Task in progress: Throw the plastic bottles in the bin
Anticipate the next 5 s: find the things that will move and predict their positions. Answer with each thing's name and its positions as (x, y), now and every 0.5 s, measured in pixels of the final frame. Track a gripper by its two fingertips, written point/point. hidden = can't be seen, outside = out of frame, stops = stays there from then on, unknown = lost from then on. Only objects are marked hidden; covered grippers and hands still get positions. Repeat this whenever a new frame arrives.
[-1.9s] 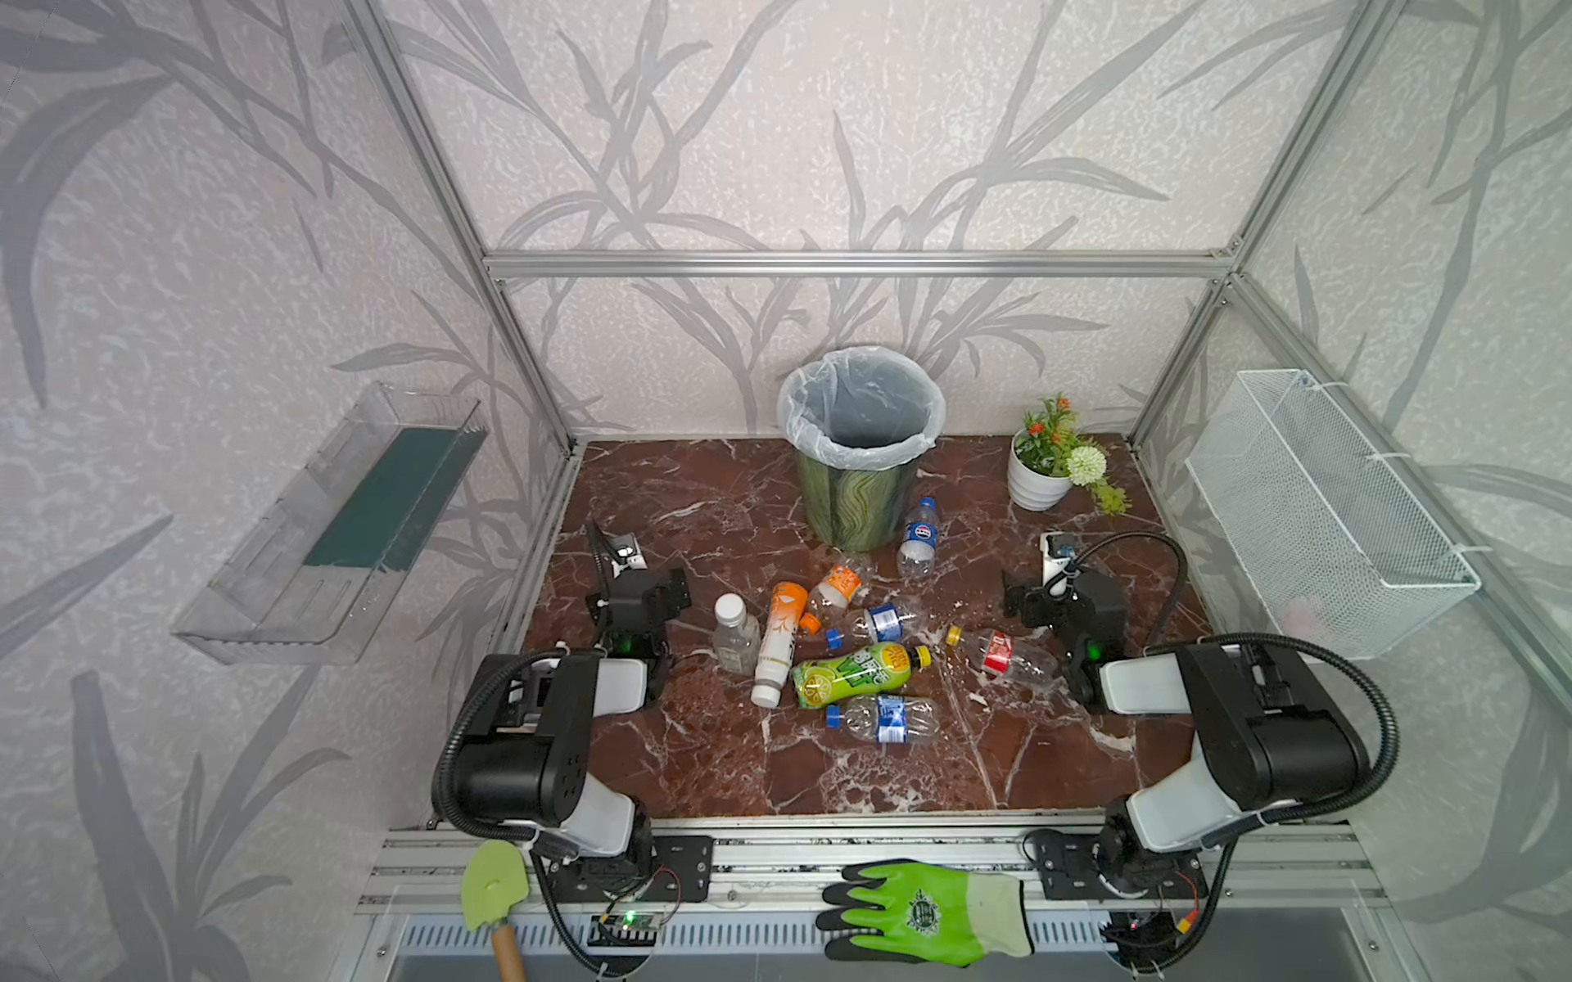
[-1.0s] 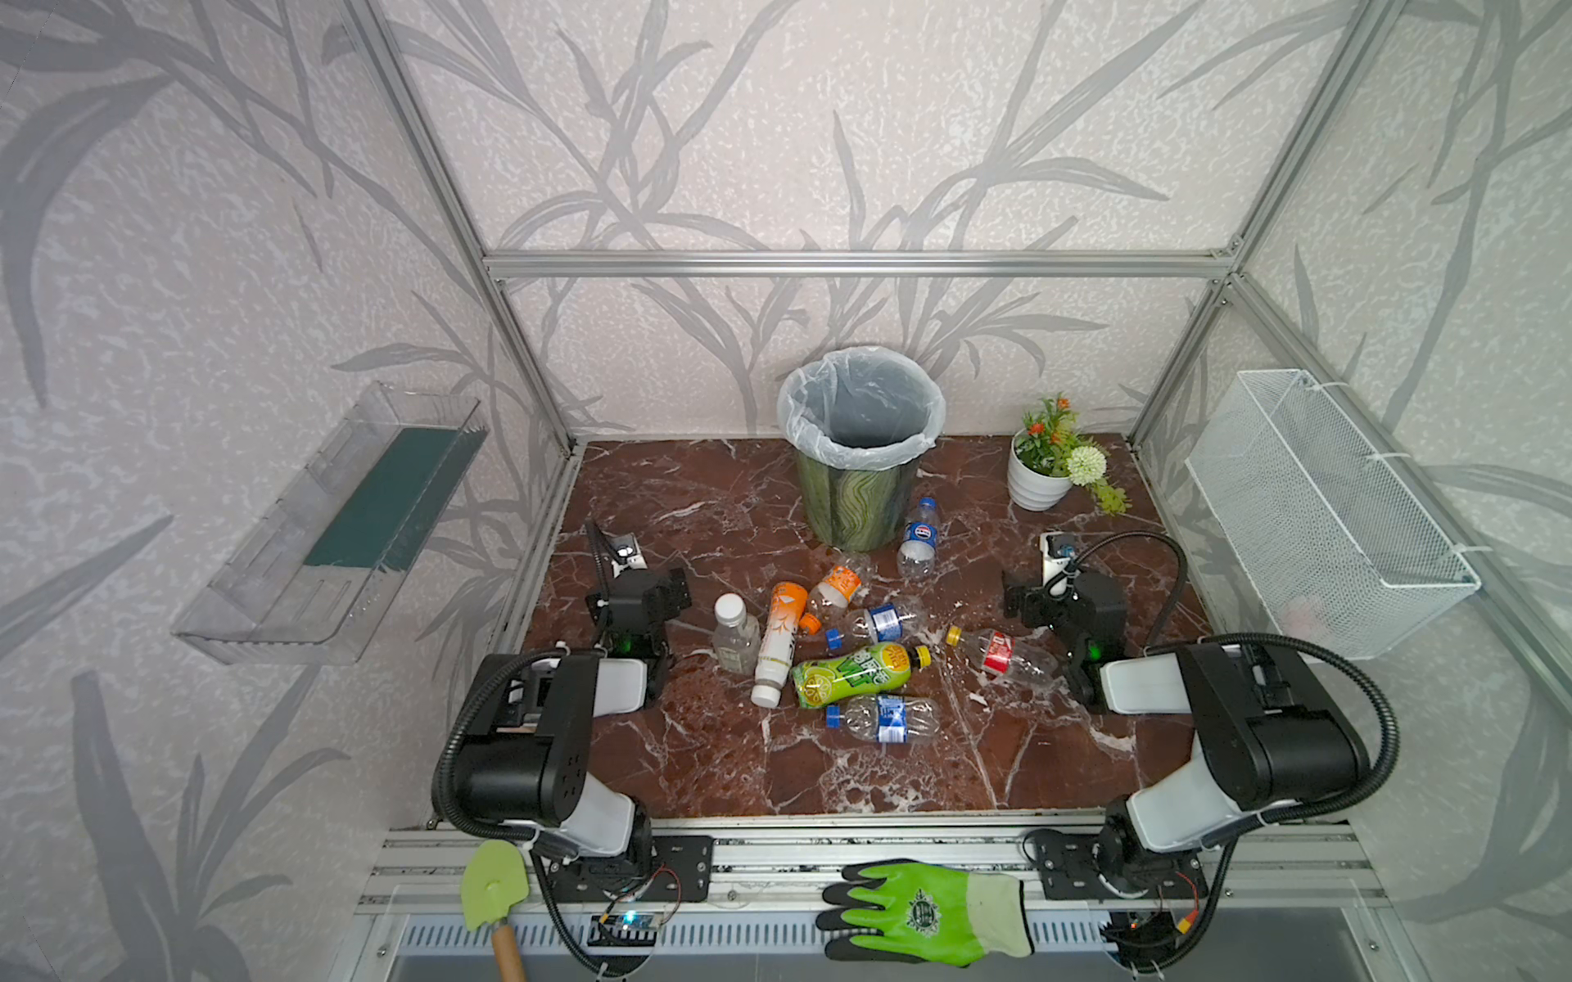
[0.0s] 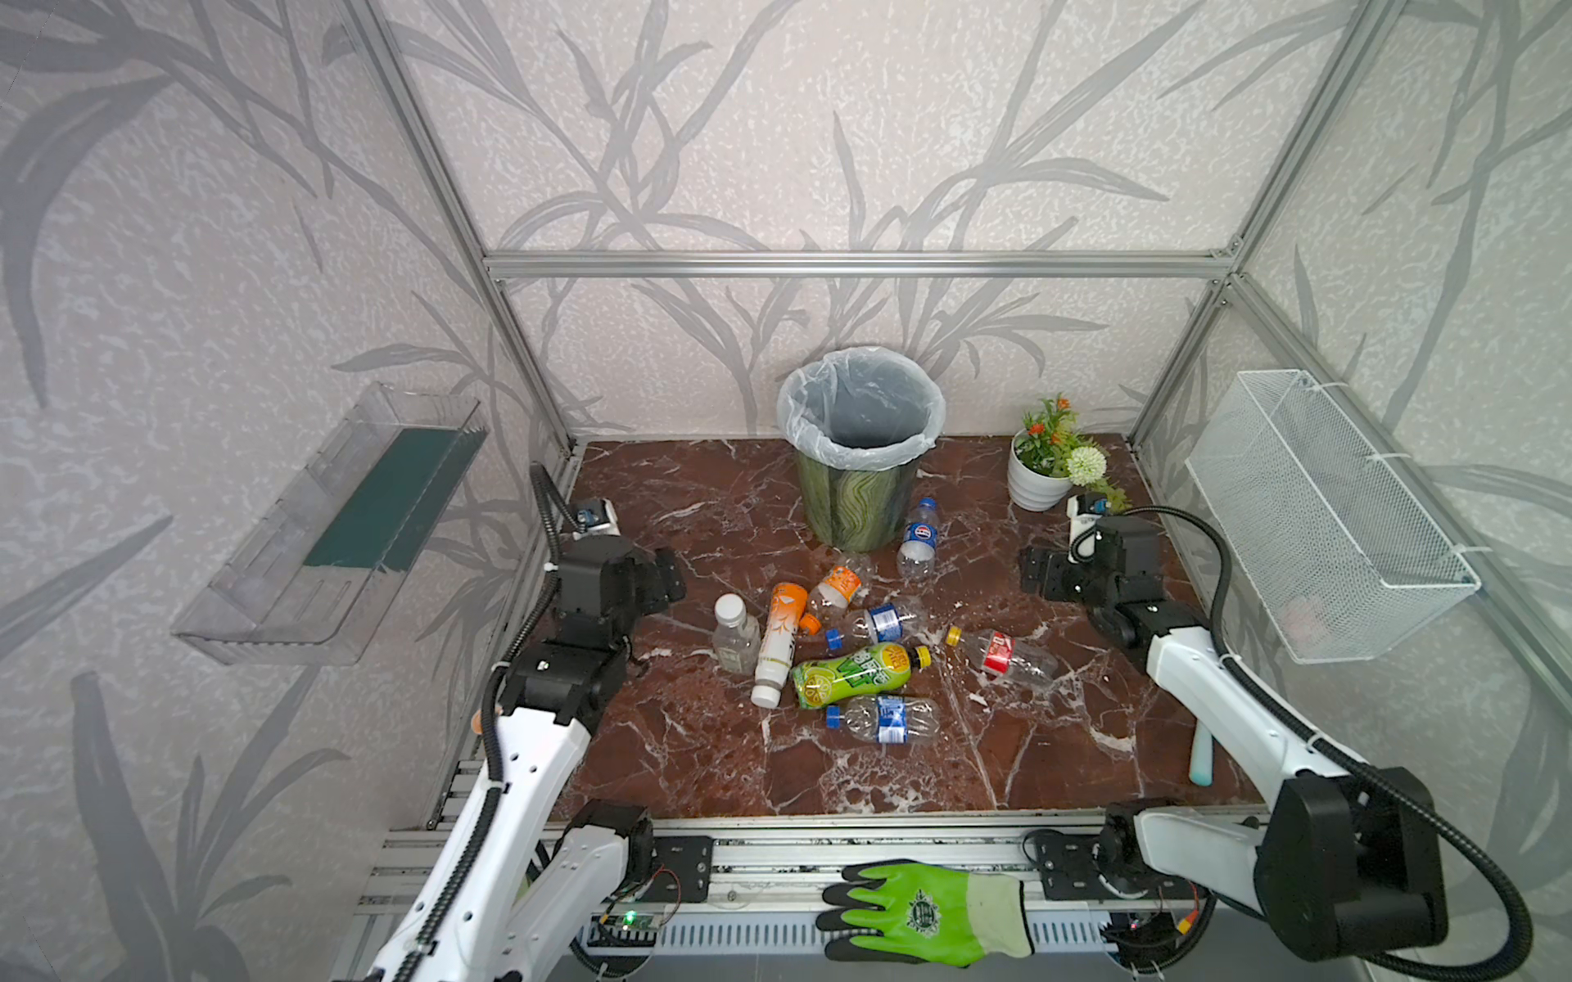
clear bottle with white cap: (734, 636) (734, 636) (734, 636) (735, 635) (730, 613) (720, 509) (806, 392) hidden hidden hidden hidden
left gripper: (653, 555)/(680, 570) (698, 585)/(725, 602) (731, 613)/(761, 629) (720, 629)/(758, 634) (714, 610)/(750, 615) (709, 500)/(740, 508) (804, 374)/(832, 383) (806, 378)/(832, 381) (750, 463)/(775, 463) (707, 538)/(732, 555) (712, 577)/(734, 597)
right gripper: (1019, 562)/(1041, 550) (1018, 562)/(1040, 550) (1017, 562)/(1039, 550) (1017, 562)/(1039, 550) (1017, 562)/(1039, 550) (1019, 563)/(1041, 551) (1029, 569)/(1052, 556) (1033, 574)/(1055, 562) (1010, 564)/(1032, 552) (946, 543)/(963, 525) (928, 543)/(938, 518)

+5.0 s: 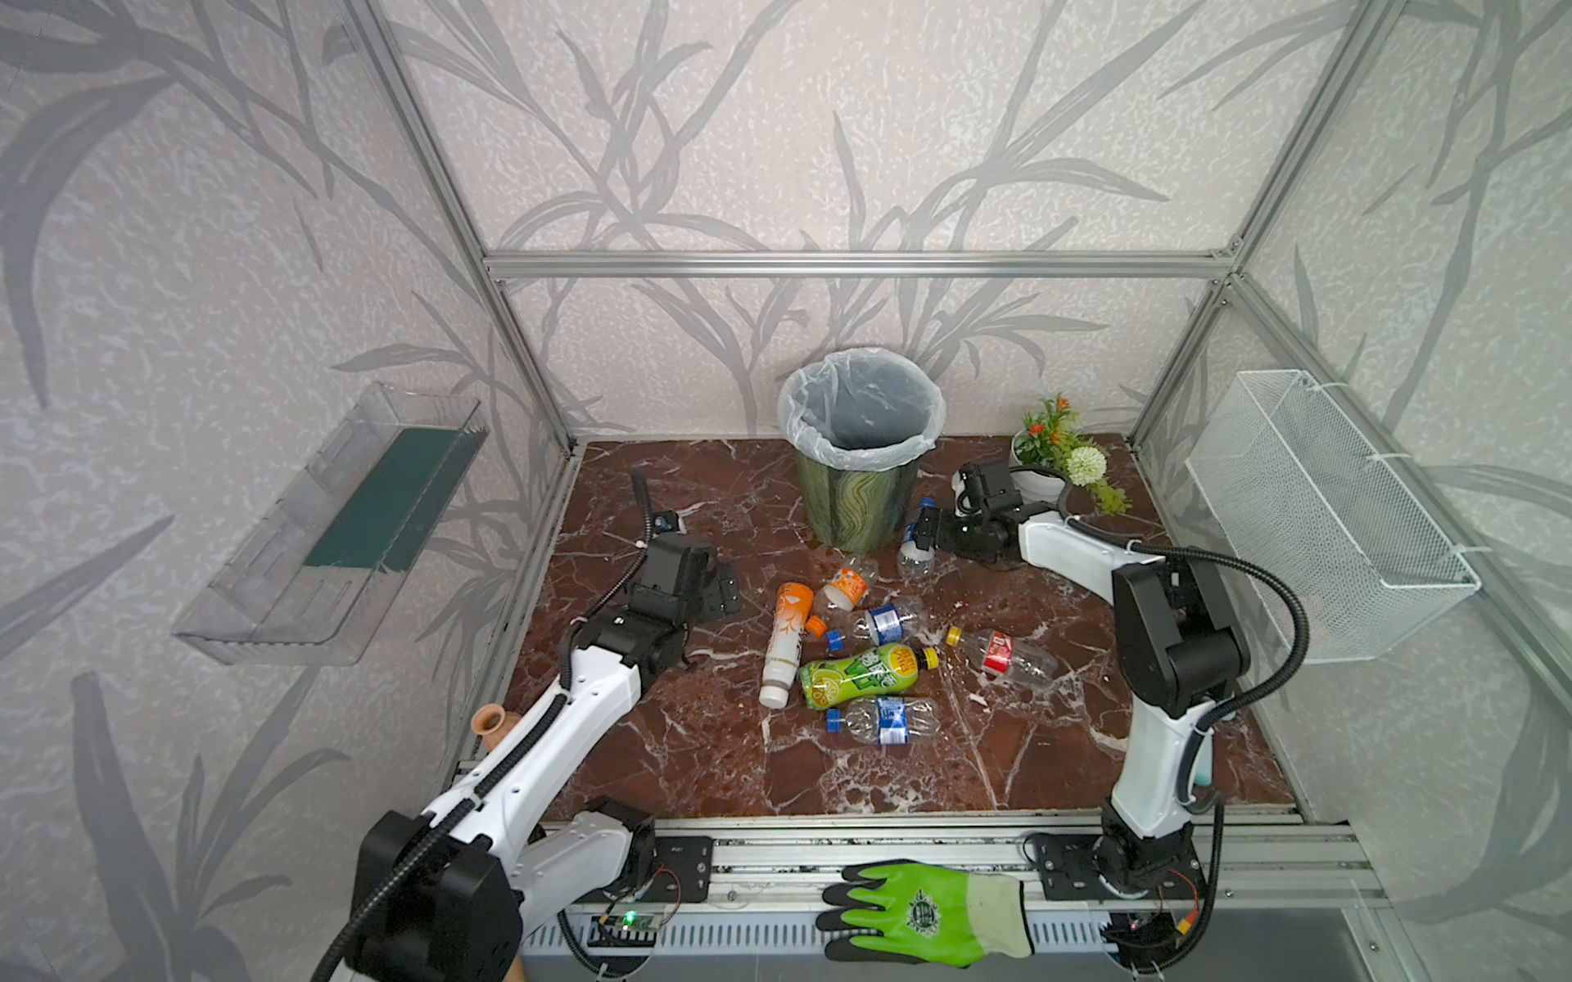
orange and white bottle: (783, 643) (783, 643) (783, 643) (783, 643) (783, 643) (783, 643) (781, 643) (777, 642) (774, 641) (746, 556) (715, 406)
Pepsi bottle with blue cap: (919, 538) (952, 479) (986, 420) (1019, 361) hidden hidden hidden hidden hidden hidden hidden
left gripper: (712, 577)/(734, 597) (716, 581)/(739, 601) (720, 585)/(743, 605) (725, 589)/(747, 609) (743, 602)/(765, 624) (761, 616)/(784, 640) (767, 623)/(792, 645) (764, 627)/(794, 643) (761, 631)/(796, 641) (733, 552)/(767, 560) (700, 420)/(744, 419)
right gripper: (928, 543)/(938, 518) (948, 489)/(970, 475) (968, 435)/(1002, 433) (987, 381)/(1034, 390) (996, 442)/(1033, 444) (1004, 503)/(1032, 497) (1010, 533)/(1034, 522) (1016, 541)/(1039, 529) (1022, 550)/(1044, 535) stops

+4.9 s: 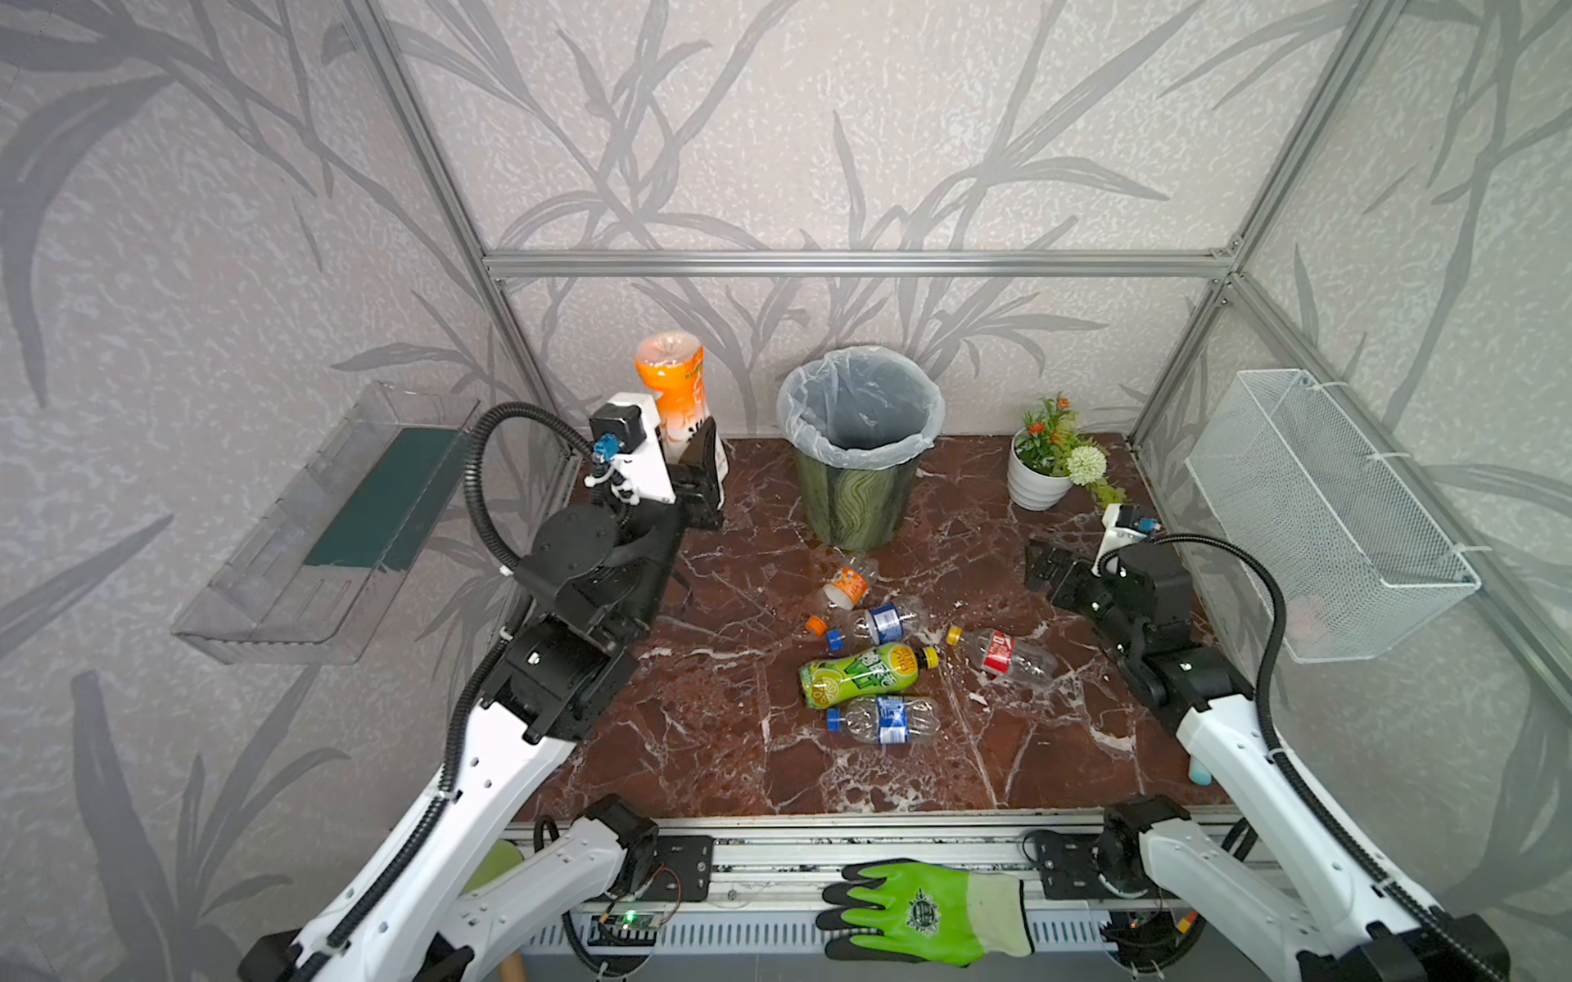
orange and white bottle: (683, 412) (847, 378) hidden hidden hidden hidden hidden hidden hidden hidden hidden
green bottle with yellow cap: (867, 673) (867, 673) (867, 673) (867, 673) (867, 673) (867, 673) (867, 673) (865, 671) (867, 669) (873, 648) (868, 547)
left gripper: (666, 432)/(712, 432) (838, 371)/(875, 368) (814, 432)/(844, 433) (791, 493)/(813, 498) (825, 606)/(843, 625) (847, 648)/(860, 681) (856, 656)/(866, 693) (857, 654)/(867, 692) (860, 653)/(870, 690) (864, 634)/(876, 669) (844, 546)/(869, 577)

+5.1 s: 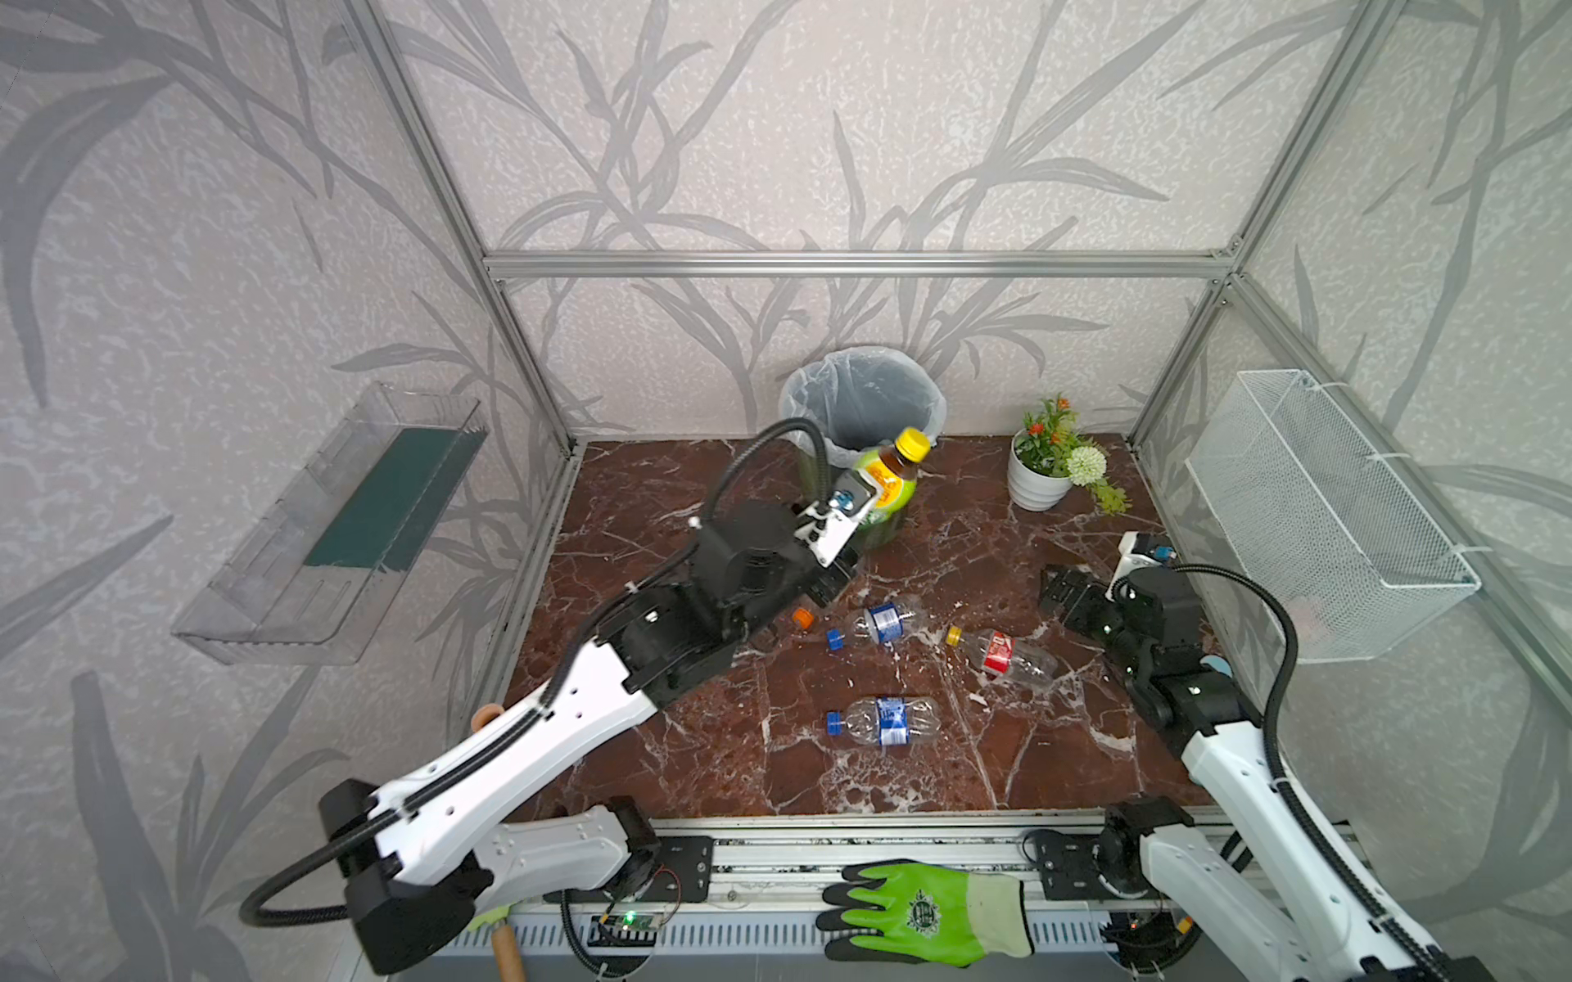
green bottle with yellow cap: (862, 511) (798, 322) (882, 412) (875, 430) stops
clear bottle with red label: (1005, 655) (1005, 655) (1005, 655) (1005, 655) (1005, 655) (1006, 653) (1013, 638) (1019, 624) (1019, 566) (1020, 411) (961, 364)
left gripper: (833, 516)/(862, 545) (779, 349)/(825, 349) (850, 415)/(875, 427) (803, 422)/(833, 404) (802, 496)/(829, 492) (800, 555)/(825, 562) (797, 557)/(822, 563) (795, 559)/(819, 564) (785, 561)/(809, 566) (777, 565)/(802, 572) (782, 574)/(806, 581)
right gripper: (1039, 584)/(1061, 570) (1039, 579)/(1061, 565) (1051, 589)/(1073, 574) (1034, 609)/(1055, 591) (1014, 642)/(1031, 618) (997, 664)/(1013, 638) (997, 643)/(1017, 636) (997, 622)/(1020, 634) (997, 564)/(1028, 574) (1000, 409)/(1039, 420) (994, 353)/(1022, 342)

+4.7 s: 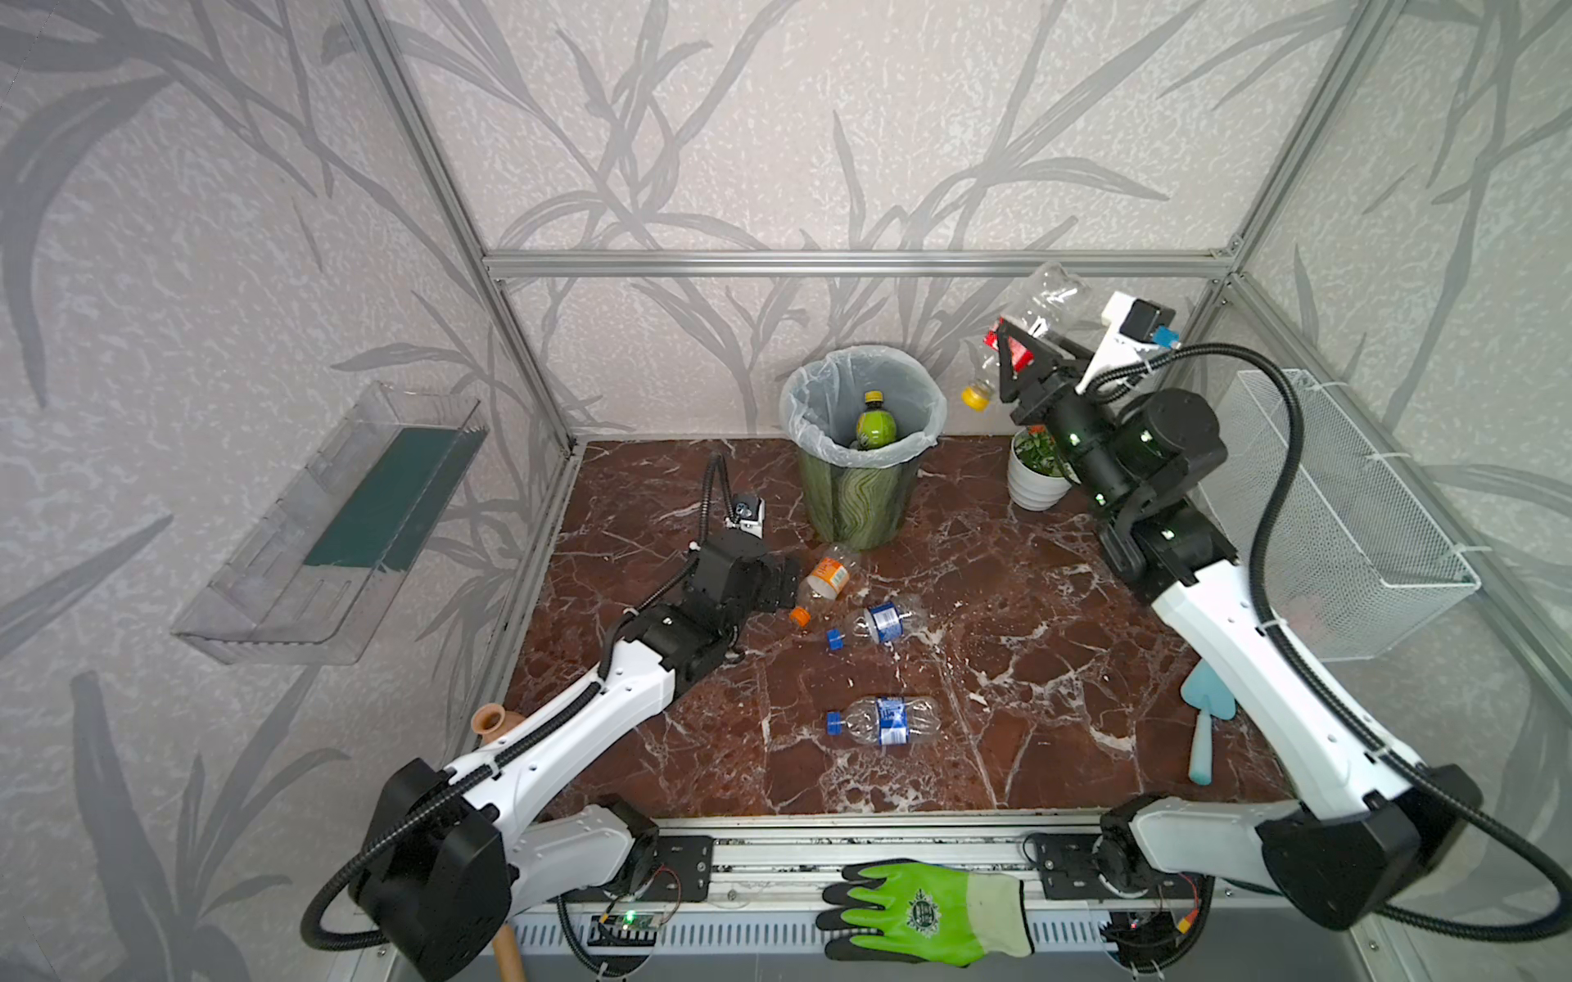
clear bottle with red label: (1022, 331) (921, 386) (840, 430) (840, 430) (840, 430) (840, 430) (840, 430) (840, 430) (840, 430) (840, 430) hidden
water bottle with blue label: (884, 719) (884, 719) (884, 719) (884, 719) (884, 719) (884, 719) (886, 718) (885, 669) (831, 540) (798, 437) (850, 420)
left gripper: (776, 567)/(801, 574) (786, 578)/(809, 585) (801, 598)/(822, 608) (842, 655)/(857, 682) (879, 705)/(887, 747) (889, 704)/(899, 748) (889, 701)/(899, 741) (881, 657)/(893, 690) (822, 536)/(850, 552) (790, 434)/(829, 433) (847, 405)/(875, 408)
right gripper: (1002, 329)/(1044, 344) (989, 369)/(1007, 341) (985, 433)/(989, 380) (1019, 571)/(1041, 551) (1038, 606)/(1057, 586) (1042, 604)/(1062, 584) (1044, 604)/(1064, 584) (1043, 603)/(1062, 583) (1036, 597)/(1055, 577) stops

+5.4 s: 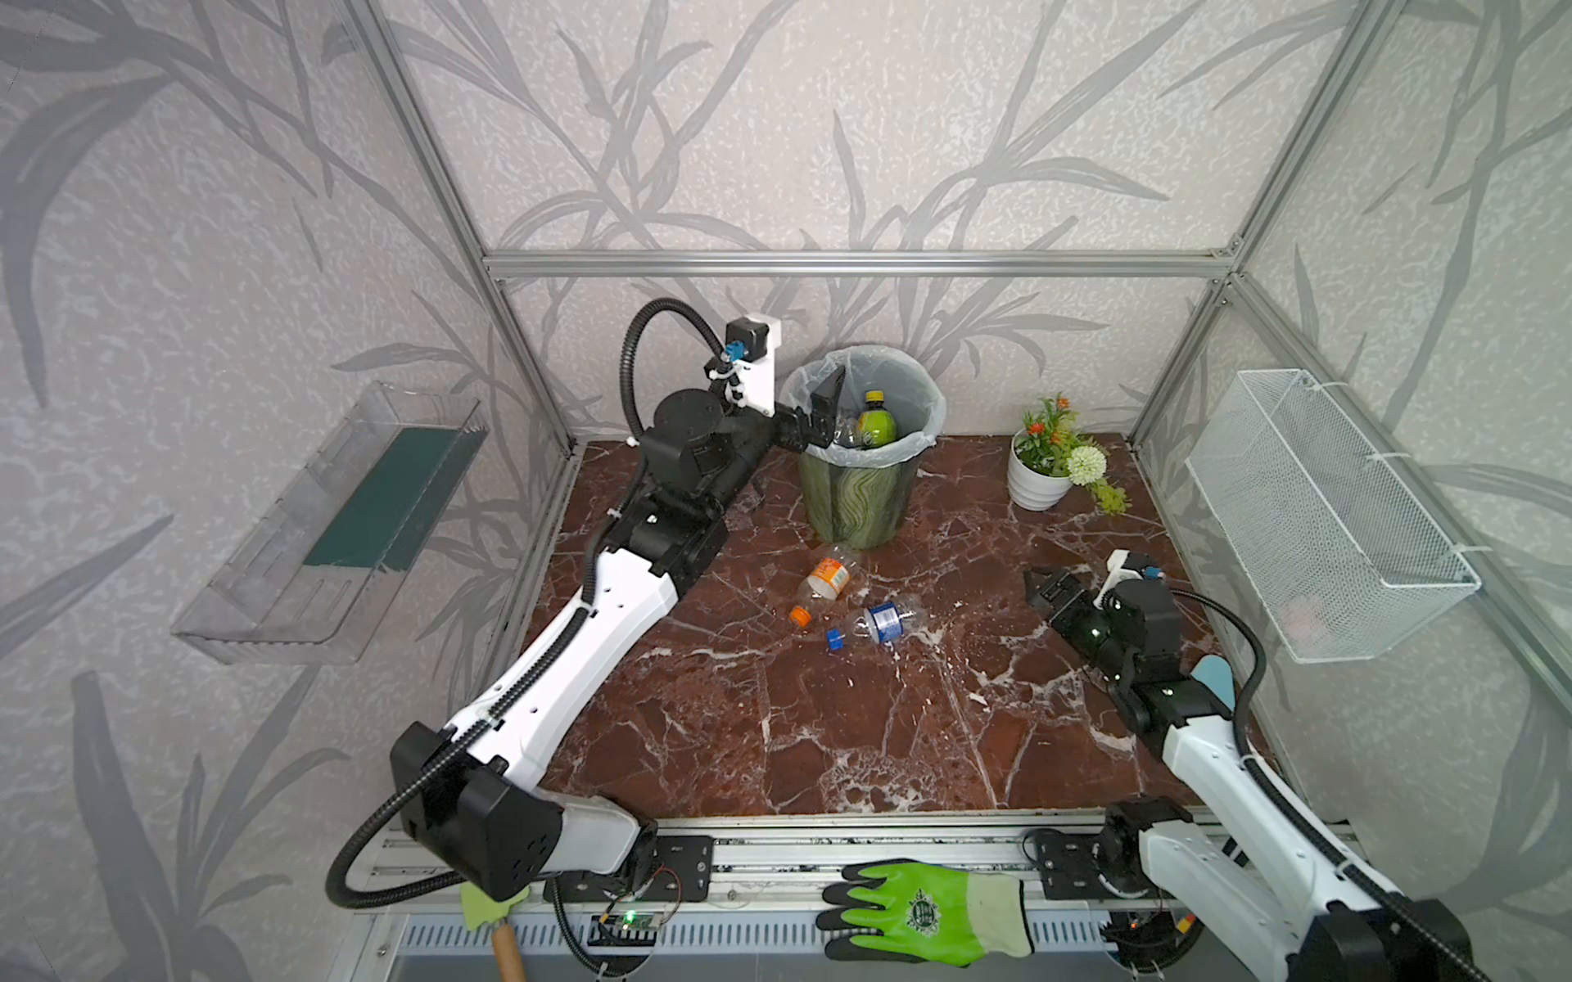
small bottle with blue label: (872, 628) (872, 628) (873, 628) (876, 627) (879, 626) (889, 614) (870, 509) (818, 368) (906, 408) hidden hidden
left gripper: (813, 390)/(842, 371) (813, 529)/(836, 532) (845, 599)/(862, 621) (859, 606)/(874, 632) (872, 612)/(887, 643) (880, 602)/(897, 630) (850, 513)/(875, 534) (801, 374)/(842, 372) (859, 396)/(884, 403) (796, 417)/(821, 413) (737, 502)/(763, 502)
right gripper: (1024, 589)/(1044, 570) (1010, 589)/(1030, 572) (1007, 589)/(1027, 572) (1008, 588)/(1028, 571) (1009, 587)/(1029, 570) (1012, 587)/(1031, 570) (1000, 585)/(1020, 566) (974, 572)/(993, 552) (984, 569)/(1004, 549) (956, 569)/(976, 548) (887, 576)/(906, 551)

